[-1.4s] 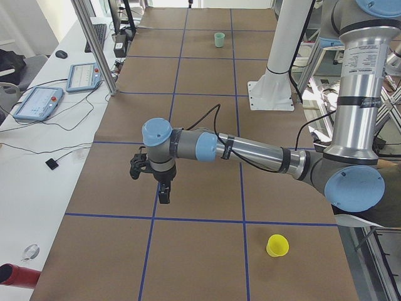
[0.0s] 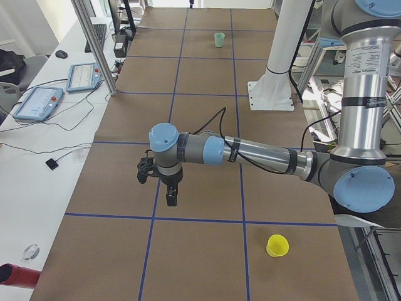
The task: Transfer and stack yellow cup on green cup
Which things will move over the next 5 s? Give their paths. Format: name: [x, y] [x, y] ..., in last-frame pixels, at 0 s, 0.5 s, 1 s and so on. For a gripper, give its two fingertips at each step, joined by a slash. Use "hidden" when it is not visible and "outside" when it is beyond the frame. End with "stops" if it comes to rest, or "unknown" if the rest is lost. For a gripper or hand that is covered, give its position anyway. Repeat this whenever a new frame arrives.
robot's left gripper: [174, 203]/[177, 183] [176, 202]/[178, 181] [177, 198]/[180, 177] [181, 190]/[180, 170] [187, 184]/[178, 169] [203, 200]/[187, 192] [233, 215]/[213, 217] [261, 218]/[242, 227] [275, 225]/[257, 236] [279, 235]/[262, 245] [281, 241]/[264, 252]
robot's right gripper: [191, 12]/[193, 7] [191, 12]/[193, 8] [191, 13]/[193, 9] [192, 15]/[193, 11] [191, 17]/[192, 13] [192, 20]/[192, 16] [193, 26]/[193, 22] [193, 28]/[192, 24] stops

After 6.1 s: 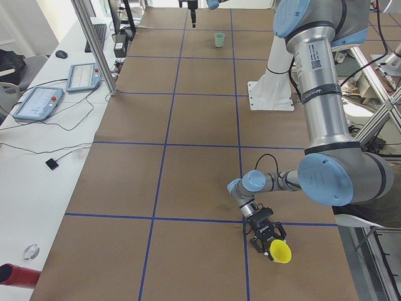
yellow cup: [279, 251] [274, 259] [269, 266] [234, 260] [196, 243] [181, 191] [165, 139] [168, 110] [177, 89] [180, 78] [179, 74]
robot's left gripper: [287, 250]/[272, 260] [291, 260]/[277, 269] [270, 273]/[253, 276] [223, 270]/[206, 264] [183, 237]/[172, 226] [159, 190]/[155, 178] [157, 143]/[158, 133] [170, 108]/[174, 100] [178, 88]/[184, 82] [176, 80]/[184, 76] [175, 77]/[182, 73]
robot's right gripper: [194, 30]/[193, 26] [192, 30]/[191, 26] [190, 30]/[190, 26] [189, 31]/[190, 27] [189, 31]/[190, 27] [188, 32]/[189, 28] [186, 32]/[187, 28] [181, 33]/[182, 29] [175, 40]/[177, 37] [178, 50]/[179, 47] [180, 58]/[183, 55]

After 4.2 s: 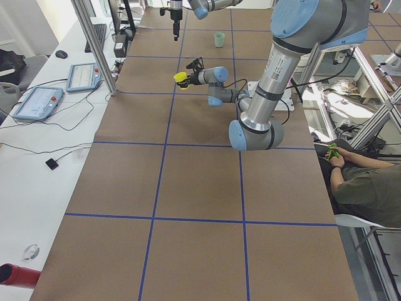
robot's right gripper: [176, 44]/[177, 41] [180, 54]/[182, 51] [178, 61]/[182, 57] [175, 65]/[179, 62] [174, 69]/[178, 67] [176, 70]/[178, 68] [178, 71]/[180, 69] stops

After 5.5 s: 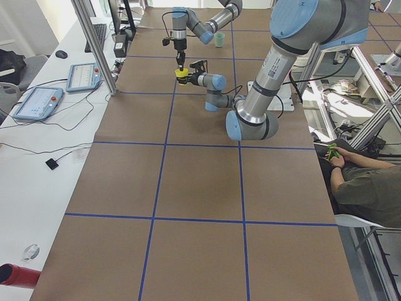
yellow cup: [182, 75] [181, 64] [181, 52] [186, 40] [204, 30] [215, 25] [216, 27] [217, 28] stops
robot's left gripper: [178, 79]/[188, 74] [178, 78]/[188, 74] [177, 78]/[187, 73] [158, 84]/[167, 79] [141, 96]/[148, 87] stops
robot's right gripper: [181, 72]/[181, 71] [182, 69]/[182, 69] [177, 50]/[177, 50] [189, 32]/[189, 32] [207, 20]/[207, 20] [215, 22]/[215, 22] [215, 24]/[215, 24] [216, 26]/[216, 25] stops

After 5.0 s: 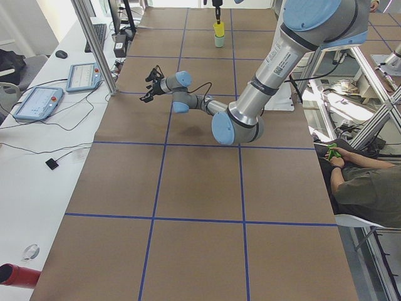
yellow cup: [219, 29] [219, 33] [219, 36] stops
robot's left gripper: [141, 99]/[147, 89] [141, 99]/[147, 88] [139, 104]/[146, 93] [130, 121]/[136, 110] [119, 135]/[127, 124] [116, 152]/[127, 138] [123, 187]/[136, 169] [148, 218]/[158, 197] [160, 219]/[166, 197] [165, 217]/[172, 195] [166, 214]/[173, 193]
robot's right gripper: [218, 27]/[218, 27] [218, 28]/[218, 27] [214, 29]/[214, 25] [195, 28]/[196, 23] [183, 21]/[184, 17] [181, 18]/[183, 13] [181, 15]/[183, 11] [181, 11]/[183, 7] [183, 11]/[185, 6] [188, 13]/[189, 8] [189, 14]/[190, 9]

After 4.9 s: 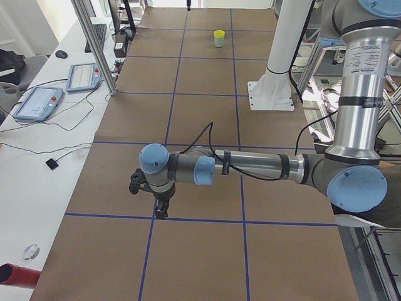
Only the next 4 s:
robot's left gripper: [165, 215]/[172, 194] [175, 213]/[181, 192] [181, 211]/[187, 189] [178, 209]/[181, 187] [178, 208]/[181, 187] stops

